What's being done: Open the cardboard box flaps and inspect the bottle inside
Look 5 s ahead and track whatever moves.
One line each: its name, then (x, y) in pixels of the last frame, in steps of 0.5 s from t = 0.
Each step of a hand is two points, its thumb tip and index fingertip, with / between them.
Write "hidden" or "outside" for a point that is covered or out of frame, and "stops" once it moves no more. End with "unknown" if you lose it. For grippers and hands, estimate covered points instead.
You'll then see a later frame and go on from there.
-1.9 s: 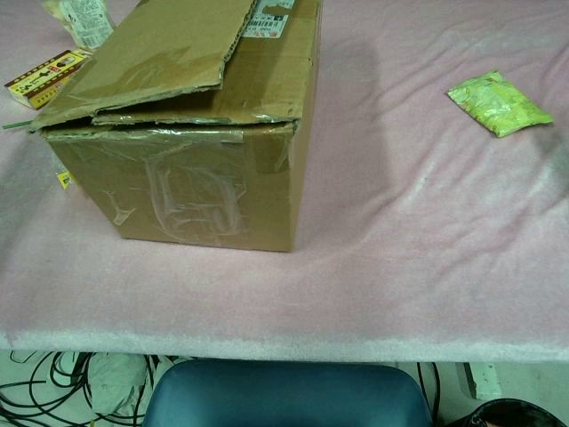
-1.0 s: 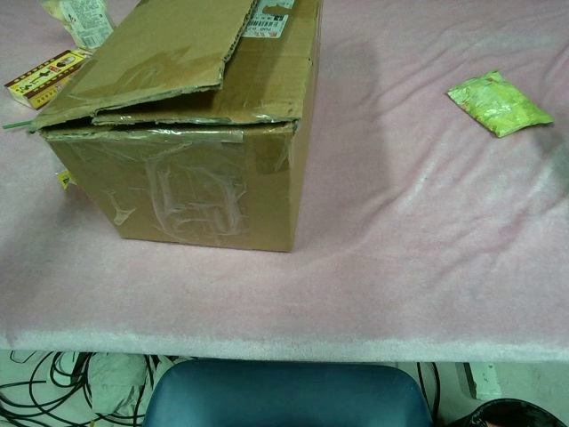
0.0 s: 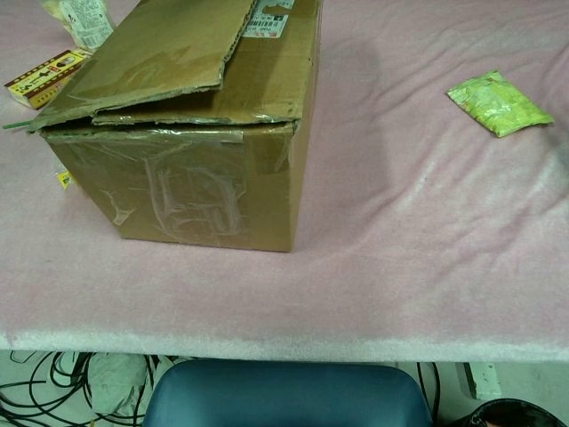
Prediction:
cardboard box: (196, 109) (196, 109) (183, 106) (178, 102) (179, 103) (190, 110) stops

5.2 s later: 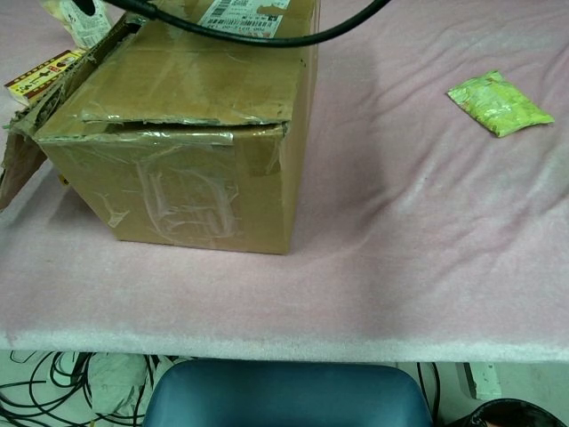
cardboard box: (190, 110) (190, 110) (194, 110) (198, 111) (196, 111) (196, 111) (217, 110) (236, 110) stops
right robot hand: (124, 0)/(90, 12) (134, 34)/(100, 50) (153, 41)/(120, 46) (156, 30)/(124, 36) outside outside outside outside outside outside outside

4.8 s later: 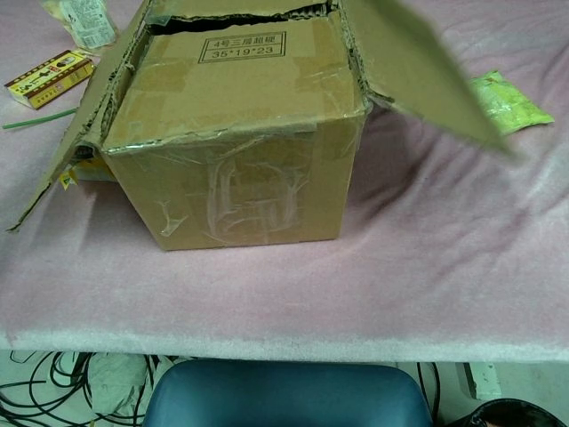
left robot hand: outside outside outside outside outside outside outside (269, 0)/(263, 19) (271, 0)/(271, 28) outside outside

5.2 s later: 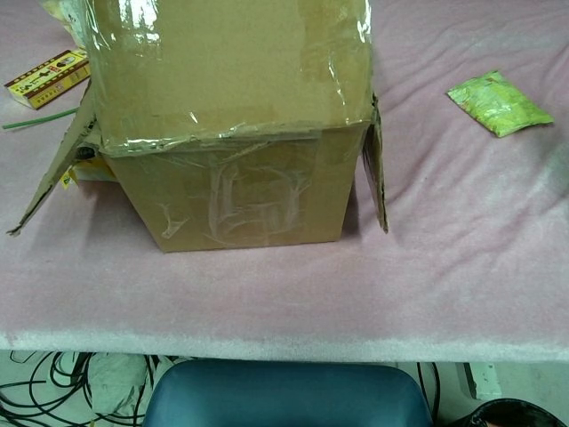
cardboard box: (239, 112) (242, 114) (242, 114) (242, 114) (242, 114) (242, 120) stops
left robot hand: outside outside outside outside (240, 4)/(192, 41) (203, 1)/(188, 27) outside outside outside outside outside

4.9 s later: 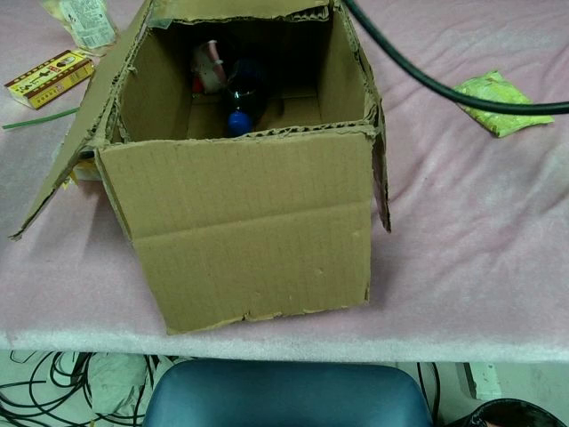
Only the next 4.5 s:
cardboard box: (242, 125) (242, 125) (243, 125) (251, 126) stops
cola bottle with blue cap: (245, 93) (245, 93) (245, 93) (274, 91) (291, 89) (262, 91) (244, 93) stops
right robot hand: outside (236, 89)/(184, 37) (265, 114)/(228, 76) (257, 86)/(228, 49) (238, 37)/(213, 4) outside outside outside outside outside

